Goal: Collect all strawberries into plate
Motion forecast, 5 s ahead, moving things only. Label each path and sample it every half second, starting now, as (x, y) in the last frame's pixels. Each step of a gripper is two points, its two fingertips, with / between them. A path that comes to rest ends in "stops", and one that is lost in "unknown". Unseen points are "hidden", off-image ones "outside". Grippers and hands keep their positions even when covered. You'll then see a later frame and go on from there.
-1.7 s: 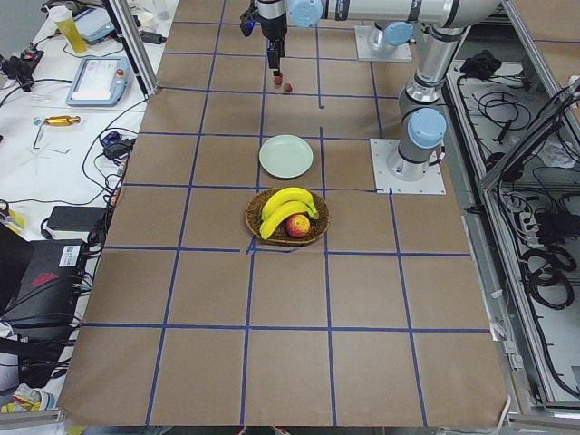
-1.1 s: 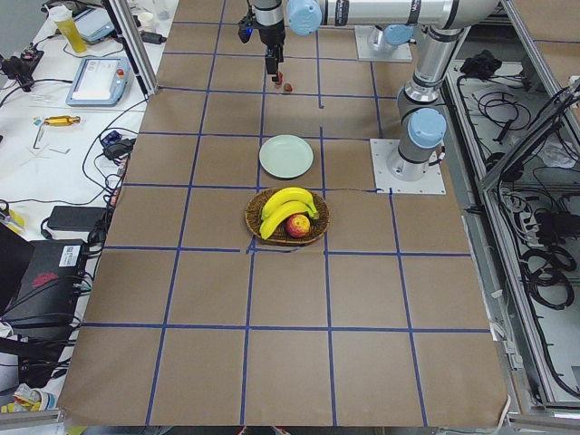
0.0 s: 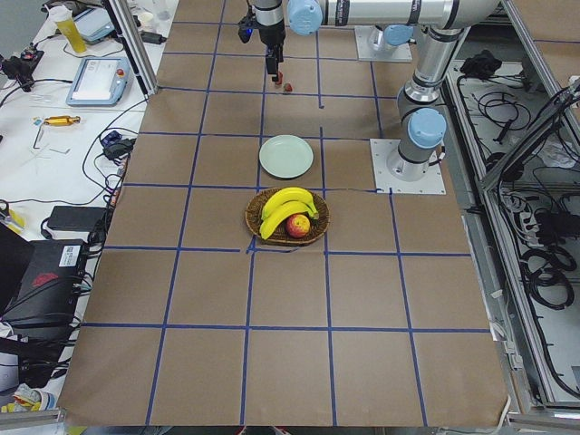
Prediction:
robot's right gripper: outside outside outside (277, 3)/outside (274, 16)/(272, 5) (274, 42)/(271, 31) (274, 59)/(272, 49) (271, 67)/(276, 56) (272, 73)/(283, 62) (272, 77)/(285, 66) (273, 79)/(285, 70)

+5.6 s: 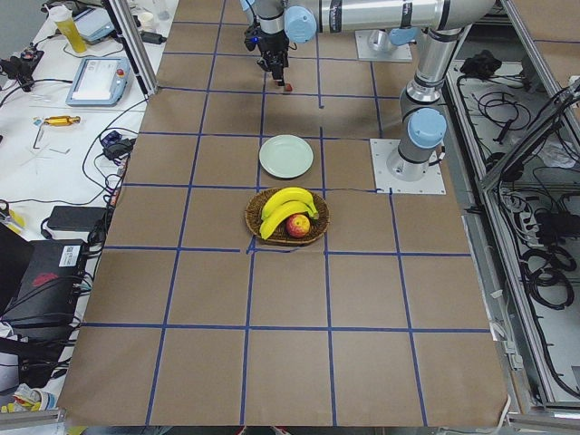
robot's left gripper: (282, 87)/(286, 69) (281, 86)/(284, 69) (274, 93)/(277, 75) (273, 101)/(273, 82) (273, 103)/(274, 85) (277, 107)/(277, 89) (278, 108)/(278, 90) (276, 108)/(277, 89) (273, 104)/(274, 86) (274, 97)/(276, 80) (275, 95)/(277, 78)
robot's right gripper: (276, 78)/(281, 74) (264, 60)/(270, 56) (262, 54)/(266, 51) (272, 79)/(275, 74) (281, 98)/(283, 93) (285, 102)/(287, 97) (283, 102)/(287, 91) (275, 89)/(283, 77) (270, 79)/(282, 68) (271, 73)/(284, 62) (266, 74)/(281, 64)

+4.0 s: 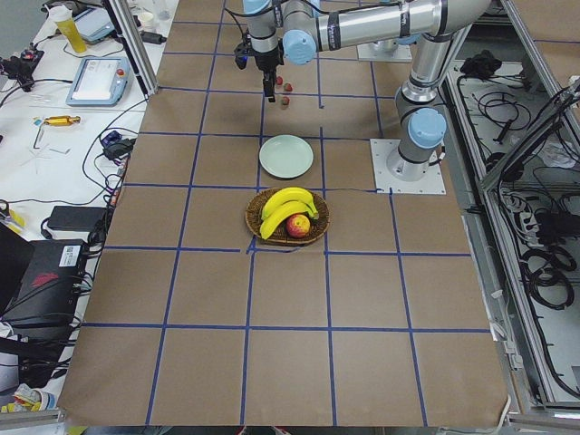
robot's right gripper: (270, 78)/(282, 67) (271, 73)/(284, 62) (266, 74)/(281, 64) (270, 83)/(284, 73) (269, 86)/(282, 78) (270, 86)/(281, 78) (273, 87)/(283, 79) (272, 86)/(285, 76) (272, 87)/(284, 77) (277, 87)/(282, 82) (270, 80)/(275, 76)

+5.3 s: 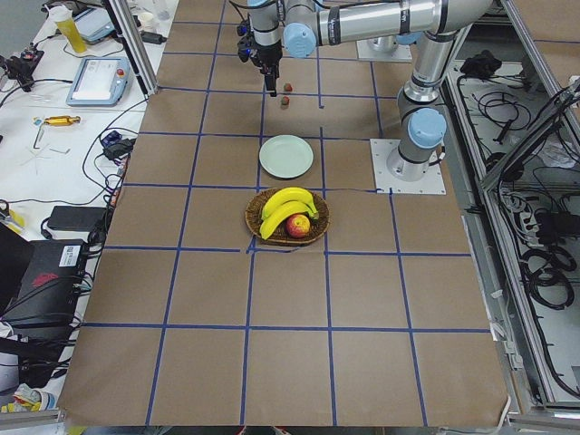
robot's left gripper: (274, 97)/(276, 80) (271, 105)/(272, 87) (271, 109)/(271, 90) (271, 109)/(271, 91) (271, 110)/(271, 92) (271, 109)/(271, 91) (271, 106)/(271, 88) (271, 103)/(272, 85) stops
robot's right gripper: (263, 74)/(268, 71) (272, 87)/(275, 84) (282, 105)/(284, 101) (286, 112)/(287, 108) (285, 113)/(288, 103) (281, 98)/(284, 86) (278, 84)/(275, 71) (280, 75)/(272, 62) (287, 81)/(278, 70) (290, 87)/(283, 77) (293, 89)/(286, 80)

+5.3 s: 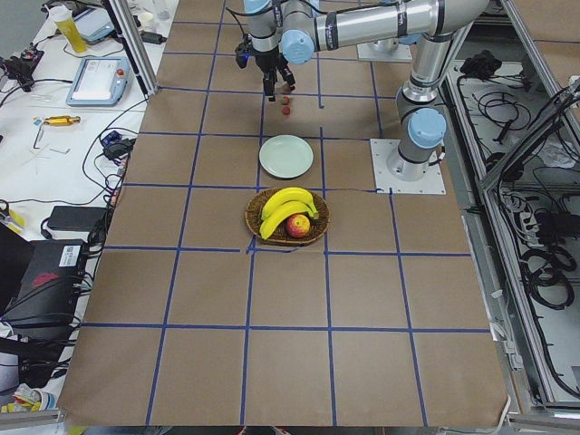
red strawberry: (287, 88) hidden hidden hidden hidden (286, 115) (289, 119) (291, 122) stops
robot's left gripper: (273, 102)/(274, 84) (273, 102)/(275, 85) (273, 102)/(274, 84) (272, 103)/(274, 86) (269, 114)/(270, 96) (267, 121)/(268, 102) (267, 122)/(268, 102) (267, 122)/(268, 102) (267, 120)/(267, 101) (266, 115)/(267, 96) (274, 111)/(275, 93)
robot's right gripper: (293, 91)/(286, 82) (290, 91)/(286, 85) (285, 87)/(283, 83) (277, 80)/(274, 76) (283, 92)/(280, 89) (291, 113)/(288, 109) (294, 120)/(291, 117) (294, 120)/(287, 112) (287, 104)/(278, 93) (276, 59)/(269, 48) (271, 19)/(266, 7)

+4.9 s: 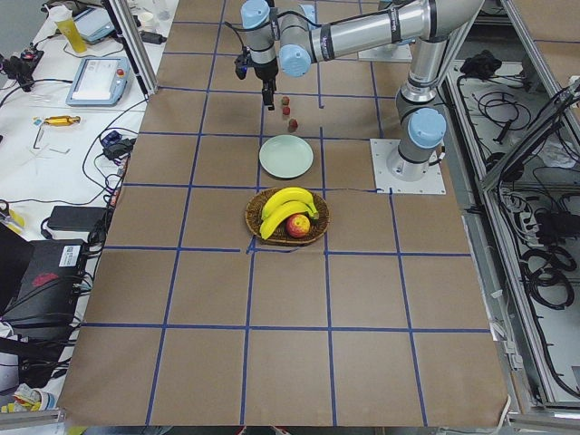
red strawberry: (293, 124) (293, 124) (293, 124) (293, 124) (293, 124) (286, 131) (278, 139) (275, 149) (272, 160) stops
robot's left gripper: (272, 111)/(273, 93) (282, 115)/(282, 98) (291, 122)/(289, 105) (292, 128)/(290, 113) (295, 128)/(294, 119) (289, 126)/(288, 120) (280, 136)/(281, 131) (280, 157)/(281, 151) (272, 157)/(276, 140) (271, 136)/(272, 119) (281, 118)/(278, 101)
robot's right gripper: (271, 27)/(266, 15) (272, 14)/(268, 2) (273, 16)/(269, 4) (275, 17)/(271, 6) stops

